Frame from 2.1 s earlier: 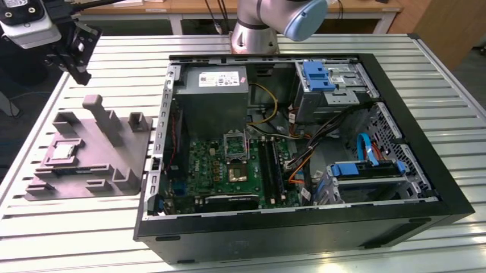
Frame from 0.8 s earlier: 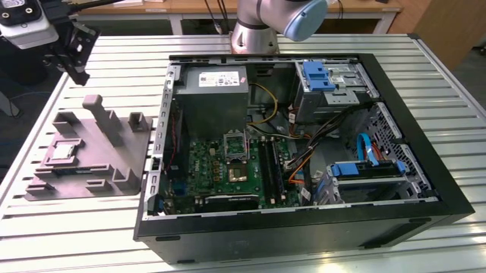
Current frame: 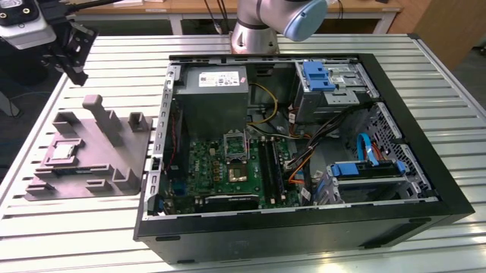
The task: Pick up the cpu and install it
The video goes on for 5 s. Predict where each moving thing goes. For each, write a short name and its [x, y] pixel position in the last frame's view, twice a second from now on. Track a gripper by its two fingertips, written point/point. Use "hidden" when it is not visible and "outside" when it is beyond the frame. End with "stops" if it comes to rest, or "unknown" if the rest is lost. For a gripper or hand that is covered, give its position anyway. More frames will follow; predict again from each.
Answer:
gripper: [84, 87]/[84, 87] [83, 87]/[83, 87] [81, 87]/[81, 87] [78, 87]/[77, 87] [75, 87]/[75, 87] [74, 87]/[74, 87] [73, 88]/[73, 88] [72, 88]/[71, 88] [69, 88]/[69, 88] [66, 88]/[66, 88] [63, 89]/[62, 89]

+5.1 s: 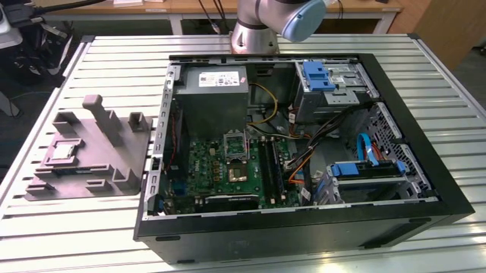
gripper: [62, 89]/[62, 89] [58, 89]/[58, 89] [58, 89]/[57, 89] [58, 89]/[57, 89] [56, 89]/[56, 89] [52, 89]/[52, 89] [49, 89]/[48, 89] [46, 90]/[45, 90] [43, 90]/[43, 90] [40, 90]/[40, 90] [36, 90]/[36, 90]

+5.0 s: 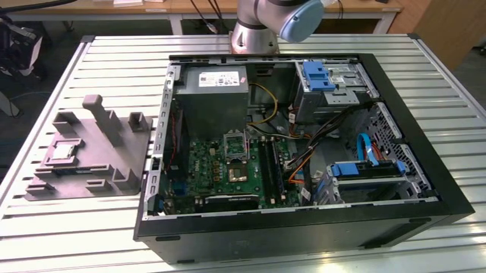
gripper: [36, 90]/[36, 90] [31, 90]/[30, 90] [25, 91]/[24, 91] [18, 91]/[18, 91] [17, 91]/[17, 91] [17, 91]/[17, 91] [17, 91]/[17, 91] [22, 91]/[12, 91] [27, 91]/[7, 91] stops

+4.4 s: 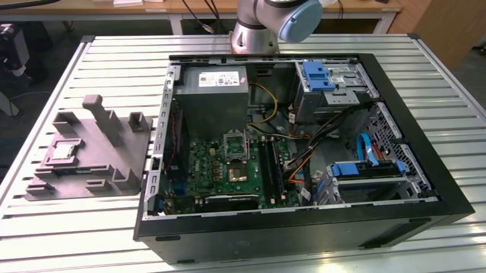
gripper: [29, 91]/[5, 92] [29, 91]/[5, 92] [29, 91]/[5, 92] [30, 92]/[6, 93] [31, 93]/[7, 94] [32, 94]/[8, 95] [32, 95]/[9, 96] [33, 96]/[9, 97] [33, 97]/[10, 98] [33, 97]/[10, 99] [35, 100]/[13, 101]

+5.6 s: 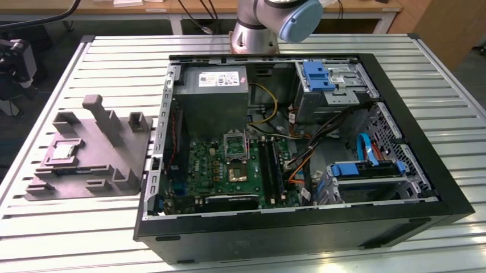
gripper: [36, 101]/[13, 102] [37, 104]/[14, 105] [39, 109]/[16, 110] [42, 112]/[20, 114] [43, 114]/[21, 116] [45, 115]/[22, 117] [48, 117]/[22, 120] [51, 120]/[24, 123] [56, 122]/[23, 126] [59, 126]/[26, 128] [61, 129]/[30, 131]

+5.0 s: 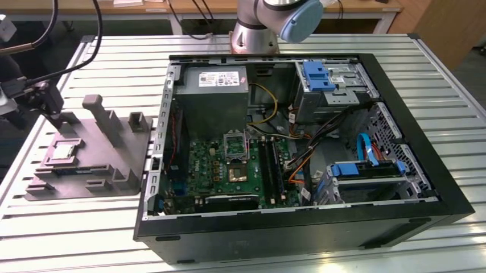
gripper: [61, 129]/[30, 131] [64, 132]/[33, 134] [66, 134]/[36, 137] [69, 137]/[39, 139] [70, 140]/[40, 142] [70, 142]/[41, 144] [70, 142]/[41, 144] [70, 142]/[41, 145] [70, 142]/[41, 145] [72, 144]/[43, 146] [74, 147]/[46, 149]

